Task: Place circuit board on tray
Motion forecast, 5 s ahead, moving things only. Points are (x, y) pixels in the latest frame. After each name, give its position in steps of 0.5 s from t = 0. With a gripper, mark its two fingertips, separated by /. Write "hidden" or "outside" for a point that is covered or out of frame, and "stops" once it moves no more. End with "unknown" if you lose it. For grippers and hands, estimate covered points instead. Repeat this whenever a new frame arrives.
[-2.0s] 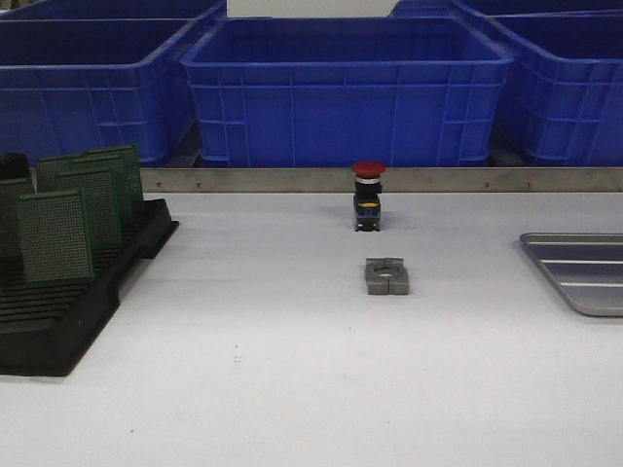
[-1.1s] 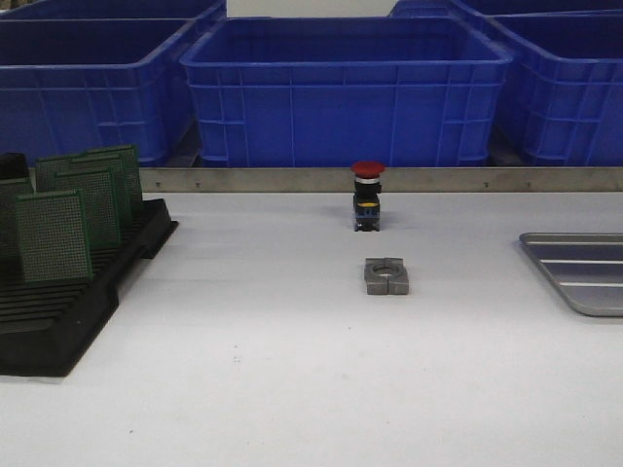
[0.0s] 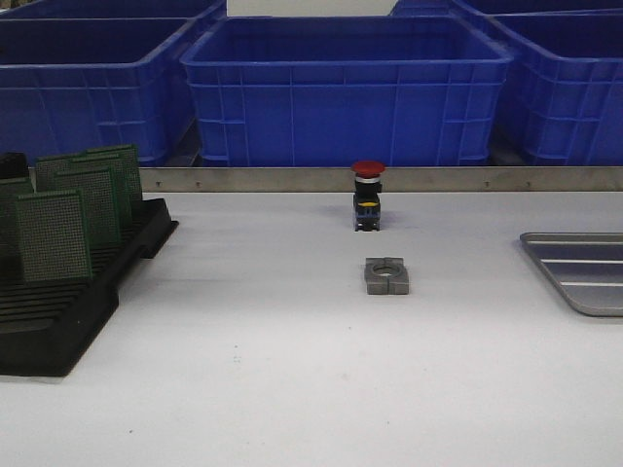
green perforated circuit board: (55, 236) (54, 236) (52, 236) (64, 222) (152, 177) (282, 155) (364, 176) (396, 185) stops
robot's left gripper: outside (45, 159)/(33, 180) (52, 203)/(45, 218) (39, 215)/(38, 217) (141, 137)/(141, 137) (292, 135)/(292, 135) (377, 158)/(377, 158) stops
robot's right gripper: outside outside outside outside outside outside outside outside outside (535, 197)/(570, 171) (408, 206)/(436, 191)

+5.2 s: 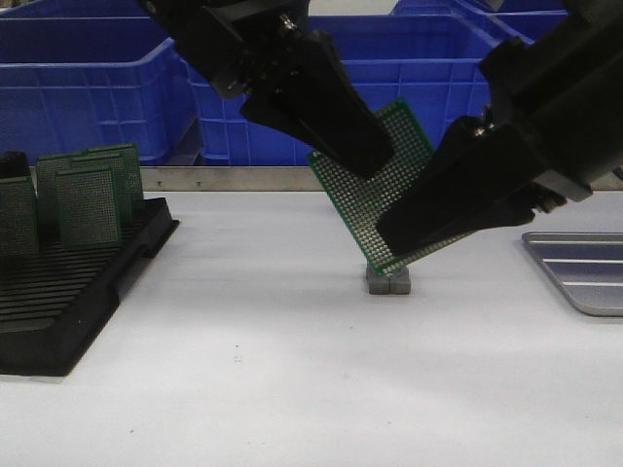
green perforated circuit board: (394, 188) (406, 184) (519, 183) (615, 216) (603, 264) (600, 270) stops
green perforated circuit board: (89, 207) (89, 207) (89, 207) (89, 207) (89, 207) (89, 207) (89, 207) (84, 206) (117, 197) (221, 177) (325, 158)
robot's left gripper: (376, 158)/(376, 158) (380, 142)/(379, 149) (357, 56)/(357, 60) (357, 56)/(357, 60) (293, 58)/(290, 63) (97, 121)/(79, 145) (101, 164)/(91, 190) (97, 201)/(89, 215) (100, 167)/(99, 168) (216, 118)/(216, 118) (340, 135)/(340, 135)
robot's right gripper: (402, 224)/(412, 218) (402, 224)/(403, 224) (557, 179)/(558, 179) outside (602, 203)/outside (602, 204)/outside (598, 203)/outside (598, 203)/outside (593, 203)/outside (519, 107)/(555, 127) (401, 132)/(424, 114)

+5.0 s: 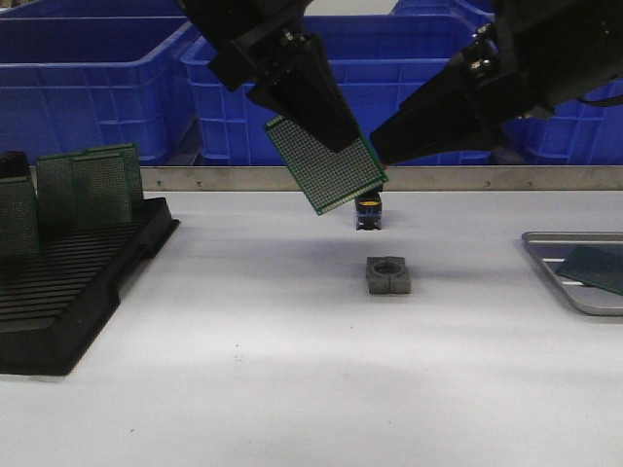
green perforated circuit board: (325, 158) (331, 154) (352, 155) (431, 172) (511, 189) (558, 225) (604, 262) (613, 270) stops
robot's left gripper: (340, 135)/(340, 135) (359, 131)/(359, 132) (358, 131)/(358, 132) (358, 118)/(354, 138) (333, 109)/(328, 128) (333, 110)/(328, 128) (311, 106)/(312, 107) (239, 11)/(239, 11) outside outside outside
robot's right gripper: (401, 132)/(424, 114) (372, 183)/(397, 164) (376, 174)/(378, 173) (388, 182)/(388, 182) (529, 210)/(530, 211) outside outside (614, 88)/(614, 88) outside outside outside

